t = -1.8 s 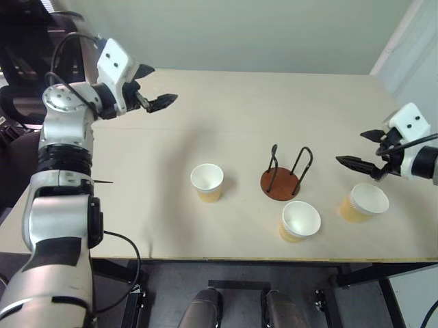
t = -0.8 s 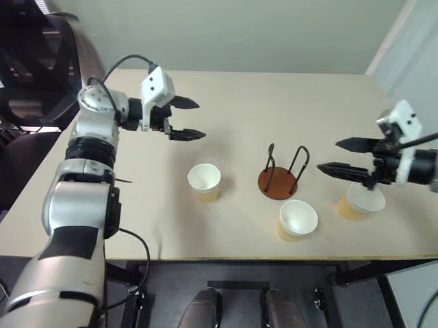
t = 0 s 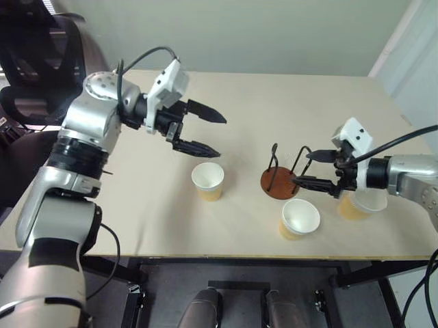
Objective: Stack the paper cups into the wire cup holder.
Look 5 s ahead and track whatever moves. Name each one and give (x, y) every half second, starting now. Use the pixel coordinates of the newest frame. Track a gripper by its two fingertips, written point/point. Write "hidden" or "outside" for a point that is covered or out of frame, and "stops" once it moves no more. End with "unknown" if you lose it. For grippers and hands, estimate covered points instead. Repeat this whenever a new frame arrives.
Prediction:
wire cup holder with wooden base: (284, 174) (284, 174) (284, 174) (283, 174) (280, 168) (283, 164) stops
left gripper: (227, 122)/(221, 155) (231, 126)/(224, 159) (229, 126)/(222, 159) (227, 127)/(220, 160) (225, 127)/(218, 159) (224, 126)/(218, 158) (224, 125)/(217, 158) (222, 126)/(216, 158) (222, 125)/(216, 157) stops
right gripper: (305, 156)/(290, 180) (322, 156)/(306, 177) (315, 158)/(297, 176) (304, 162)/(289, 174) (289, 162)/(286, 166) (291, 158)/(289, 161) (295, 154)/(287, 166) (306, 146)/(290, 165) (311, 141)/(295, 156) (320, 158)/(308, 178) (348, 186)/(340, 216)

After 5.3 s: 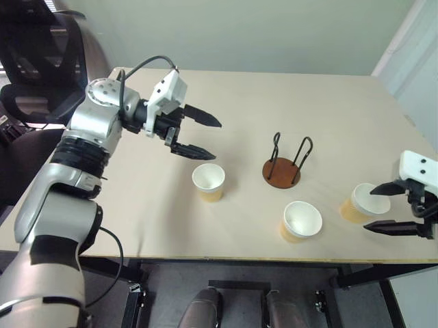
yellow and white paper cup: (363, 203) (363, 203) (363, 203) (363, 185) (367, 117) (320, 112) (305, 120) (303, 130) (288, 150) (288, 154) (288, 157)
left gripper: (222, 126)/(216, 158) (221, 126)/(216, 157) (222, 126)/(217, 157) (224, 125)/(218, 157) (226, 123)/(221, 154) (227, 122)/(222, 153) (225, 121)/(220, 152) (226, 121)/(220, 152) (226, 121)/(220, 152) (218, 132)/(211, 163) (210, 143)/(202, 173)
right gripper: (370, 193)/(363, 226) (367, 200)/(362, 227) (363, 204)/(359, 223) (365, 190)/(360, 199) (372, 122)/(361, 132) (324, 115)/(315, 125) (310, 124)/(303, 133) (308, 134)/(301, 143) (297, 143)/(297, 154) (303, 131)/(299, 152) (308, 118)/(302, 149)

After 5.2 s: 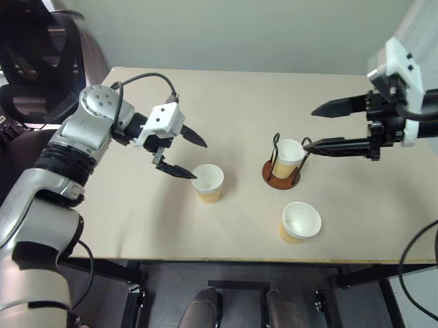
yellow and white paper cup: (207, 182) (207, 182) (207, 182) (207, 182) (207, 182) (207, 182) (207, 182) (207, 182) (207, 183) (201, 173) (203, 150)
left gripper: (207, 147)/(198, 178) (209, 151)/(199, 182) (206, 151)/(196, 182) (204, 150)/(194, 181) (205, 151)/(194, 182) (204, 158)/(185, 184) (203, 165)/(176, 187) (204, 177)/(176, 197) (200, 186)/(186, 195) (192, 177)/(188, 179) (195, 154)/(192, 157)
right gripper: (311, 113)/(302, 148) (331, 114)/(320, 145) (333, 87)/(319, 120) (322, 64)/(307, 100) (317, 65)/(302, 100) (322, 68)/(309, 104) (327, 70)/(315, 108) (328, 71)/(316, 109) (329, 71)/(316, 109) (330, 78)/(318, 115) (336, 92)/(326, 127)

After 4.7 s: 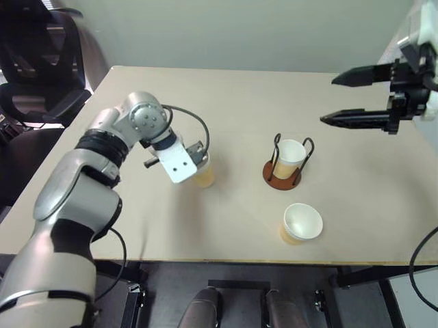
yellow and white paper cup: (198, 166) (206, 139) (255, 106) (277, 109) (285, 119) (288, 125) (294, 126) (298, 128) (297, 135) (297, 141) (294, 154)
left gripper: (189, 169)/(185, 172) (200, 144)/(196, 147) (250, 118)/(247, 121) (271, 123)/(267, 125) (277, 132)/(274, 134) (280, 137)/(276, 140) (285, 138)/(281, 141) (289, 139)/(286, 142) (289, 143)/(286, 145) (291, 147)/(287, 150) (299, 142)/(275, 155)
right gripper: (331, 83)/(320, 119) (340, 98)/(331, 132) (346, 106)/(338, 138) (352, 110)/(344, 142) (357, 113)/(348, 145) (356, 115)/(347, 148) (357, 116)/(349, 149) (357, 117)/(348, 149) (355, 119)/(347, 151) stops

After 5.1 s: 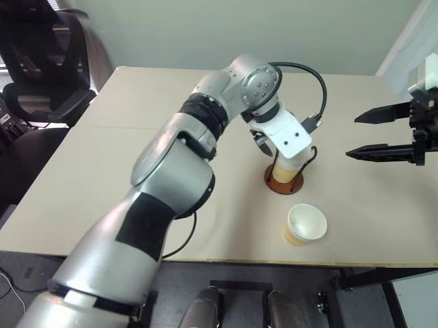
yellow and white paper cup: (305, 225) (305, 225) (304, 224) (300, 221) (300, 221) (300, 221) (303, 221) (325, 201) (354, 155) (352, 133) (330, 135)
left gripper: (301, 140)/(272, 156) (293, 116)/(272, 147) (253, 119)/(243, 152) (228, 174)/(209, 205) (225, 174)/(207, 205) (226, 169)/(208, 200) (224, 166)/(208, 196) (219, 159)/(205, 190) (220, 150)/(208, 181) (222, 145)/(211, 176) (221, 142)/(212, 173)
right gripper: (354, 121)/(346, 154) (348, 136)/(342, 168) (324, 179)/(325, 215) (322, 203)/(326, 243) (310, 198)/(315, 237) (304, 210)/(313, 248) (309, 226)/(314, 245) (334, 211)/(333, 218) (366, 164)/(361, 172) (364, 143)/(359, 151) (343, 143)/(338, 152)

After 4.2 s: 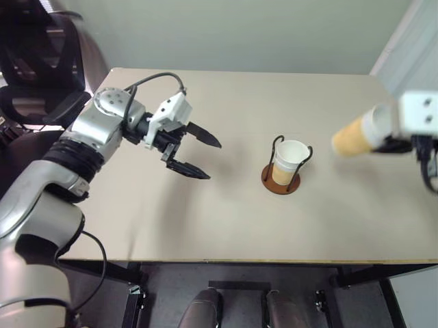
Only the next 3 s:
yellow and white paper cup: (365, 132) (343, 134) (322, 136) (304, 138) (297, 145) (291, 151) (288, 154)
left gripper: (222, 147)/(211, 178) (221, 144)/(211, 175) (221, 141)/(212, 172) (221, 138)/(212, 170) (214, 125)/(210, 155) (206, 111)/(208, 140) (197, 103)/(203, 130)
right gripper: (377, 142)/(372, 150) (356, 143)/(350, 151) (335, 144)/(329, 152) (317, 146)/(311, 153) (331, 142)/(320, 155) (345, 138)/(328, 156) (348, 134)/(331, 156)

